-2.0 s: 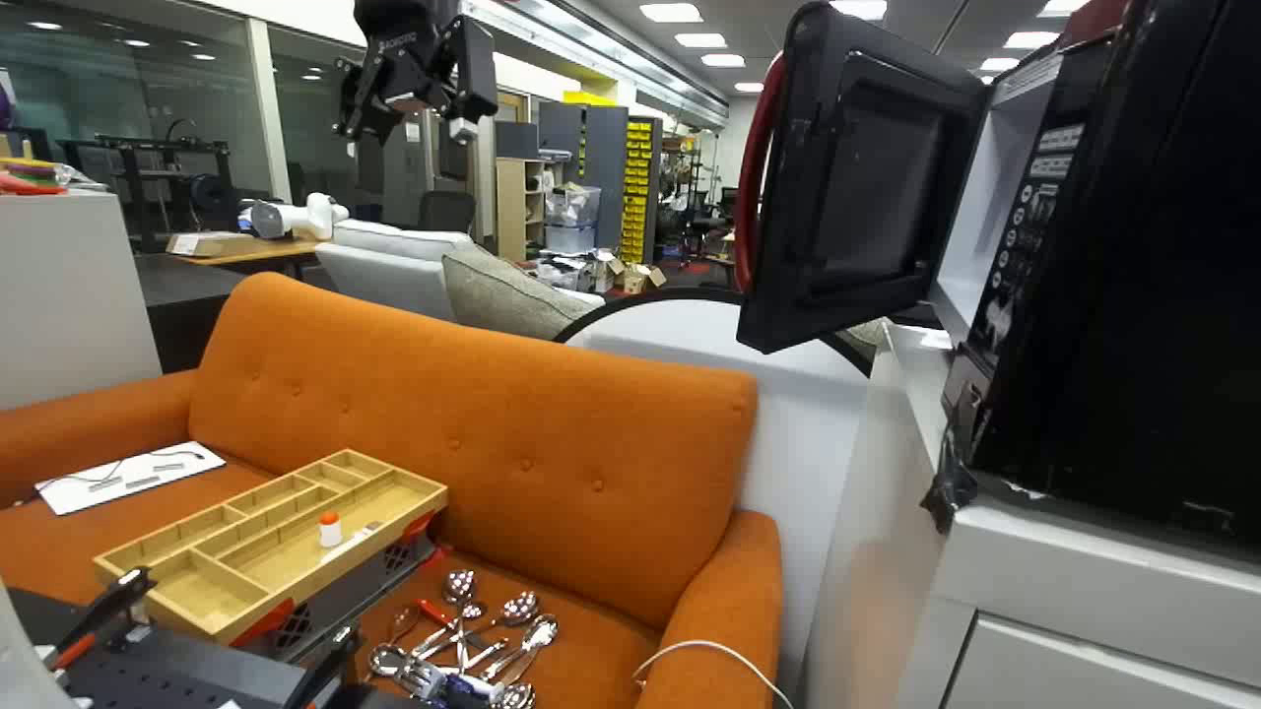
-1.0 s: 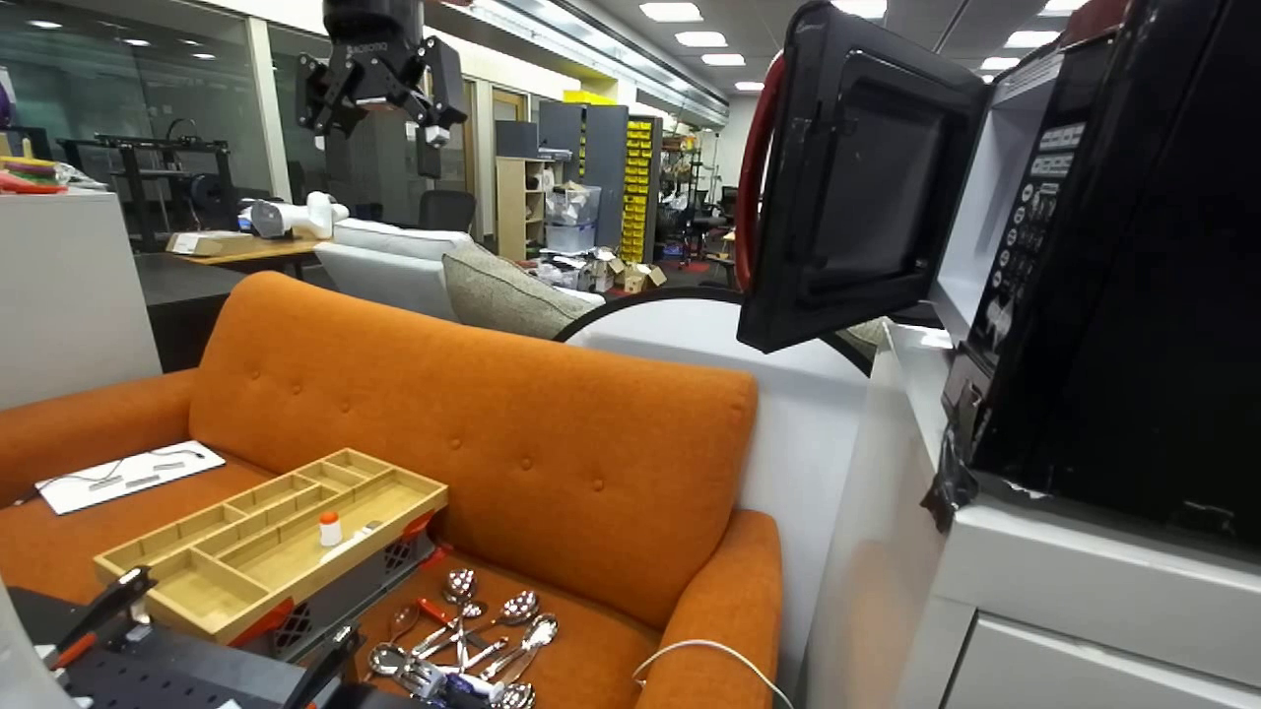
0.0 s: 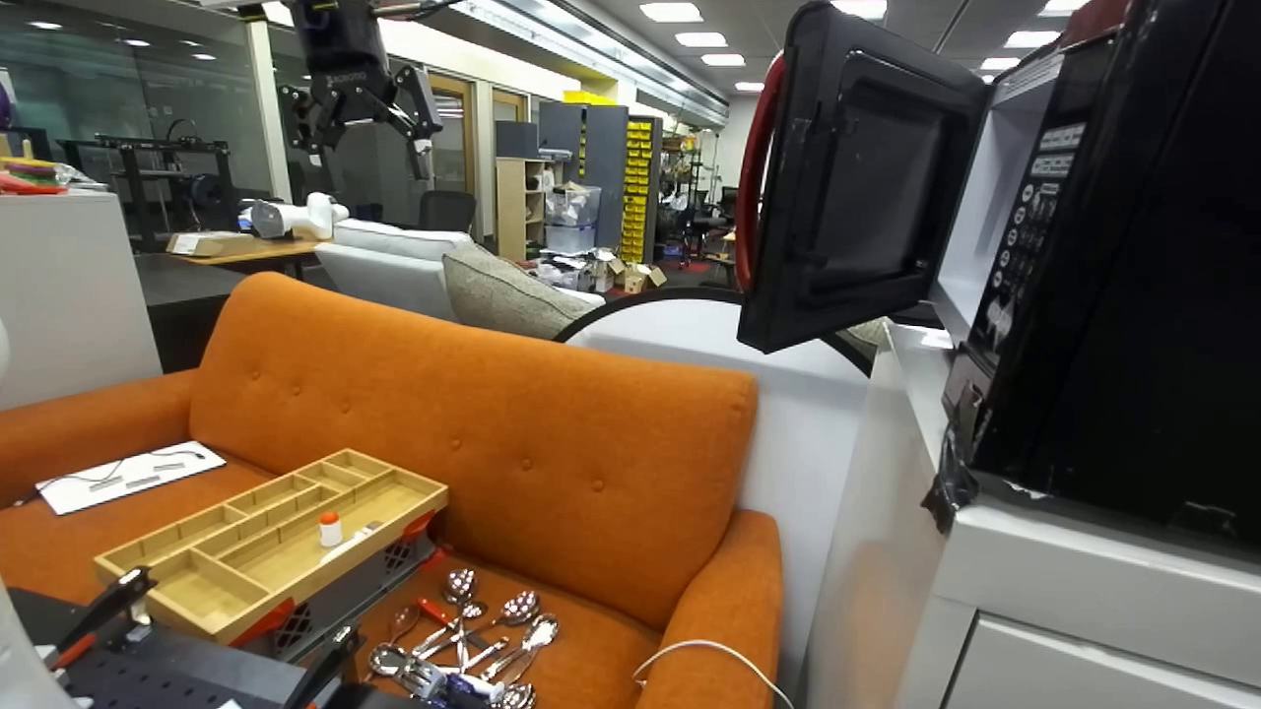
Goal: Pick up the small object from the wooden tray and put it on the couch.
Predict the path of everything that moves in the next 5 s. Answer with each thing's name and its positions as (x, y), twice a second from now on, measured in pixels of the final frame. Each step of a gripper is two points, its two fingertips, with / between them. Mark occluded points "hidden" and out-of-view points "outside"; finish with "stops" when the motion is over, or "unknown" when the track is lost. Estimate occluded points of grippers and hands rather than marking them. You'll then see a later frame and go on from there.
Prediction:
gripper: (422, 179)/(346, 190) (402, 193)/(331, 197) (382, 243)/(315, 248) (384, 245)/(318, 249) (369, 274)/(305, 279) (351, 331)/(289, 337) (352, 339)/(292, 347) (352, 342)/(291, 349) (355, 383)/(297, 393) (351, 435)/(294, 446) (351, 439)/(295, 451)

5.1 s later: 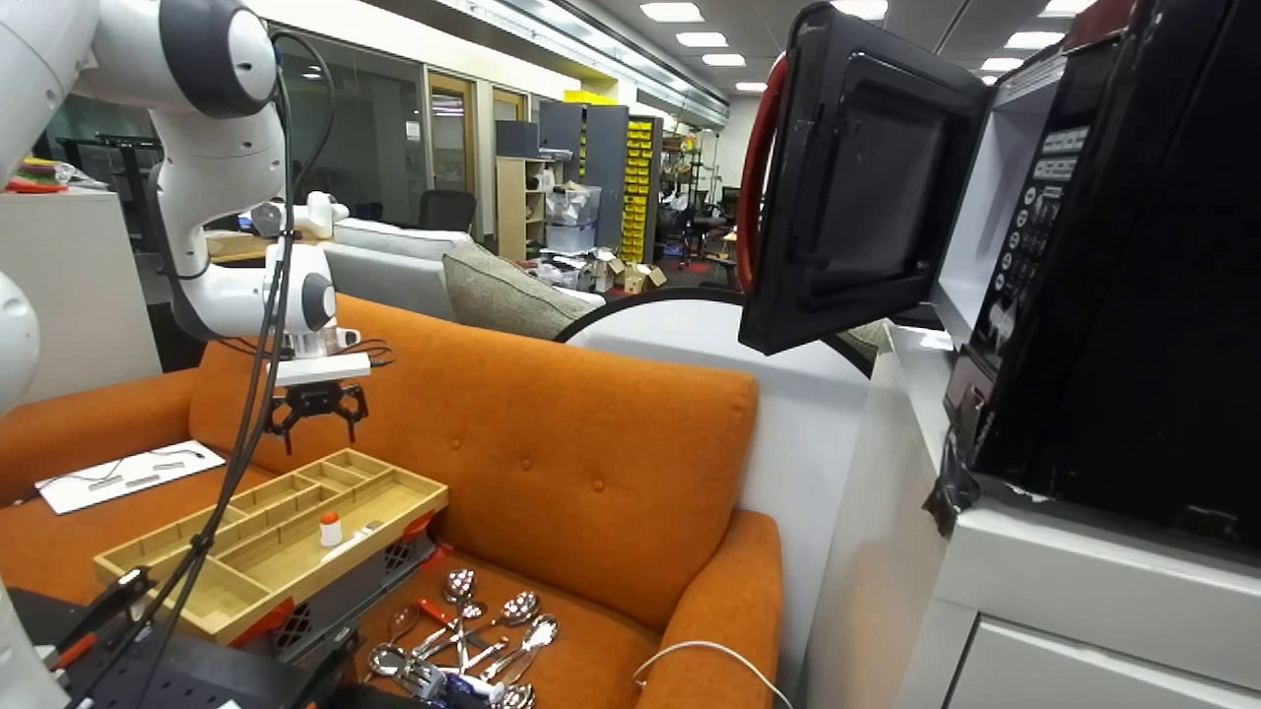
small white bottle with orange cap: (331, 530) (331, 530) (331, 530) (331, 530) (331, 530) (331, 530) (331, 530) (333, 526) (352, 511) (375, 512) (365, 559)
gripper: (351, 439)/(295, 451) (349, 458)/(294, 470) (357, 490)/(303, 501) (361, 504)/(309, 515) (354, 515)/(301, 526) (357, 521)/(304, 531) (350, 533)/(318, 539) (346, 533)/(325, 537) (357, 512)/(337, 516) (403, 508)/(382, 511) (387, 559)/(366, 559)

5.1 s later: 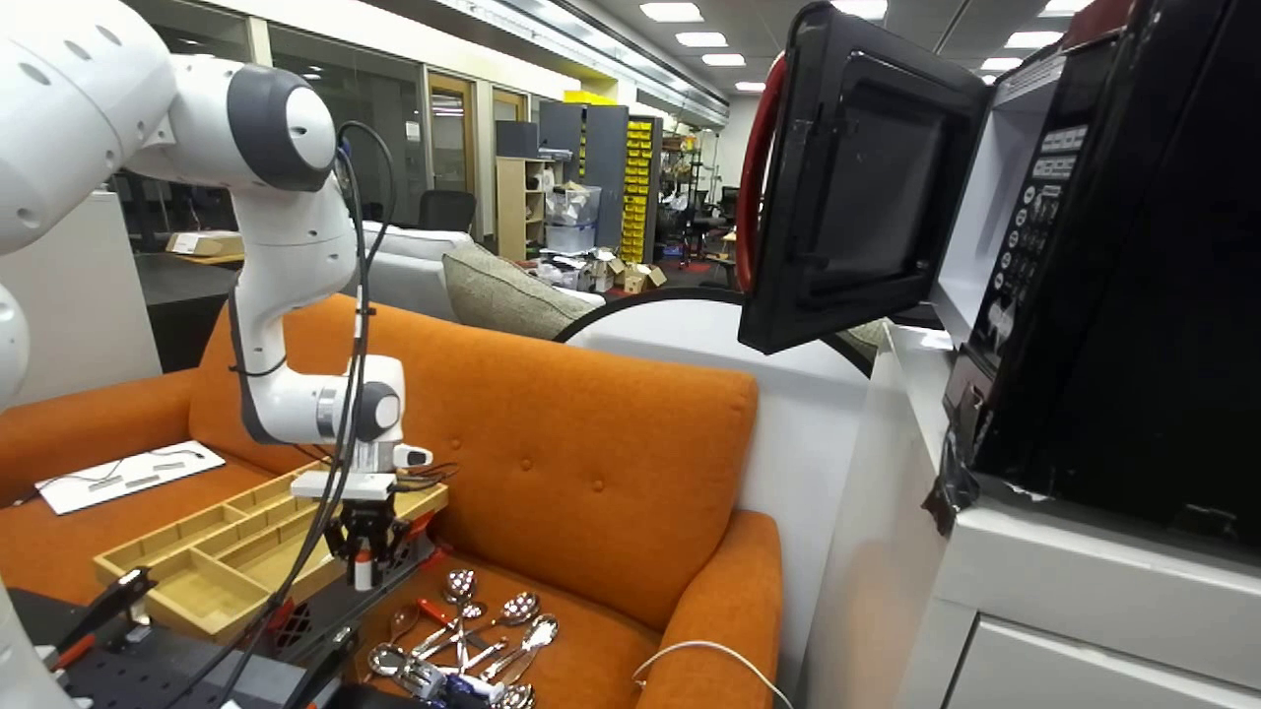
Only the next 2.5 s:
small white bottle with orange cap: (363, 571) (339, 620) hidden hidden hidden hidden
gripper: (376, 582)/(355, 581) (357, 632)/(337, 628) (337, 673)/(320, 666) (348, 672)/(331, 662) (376, 636)/(339, 616) (415, 550)/(373, 536)

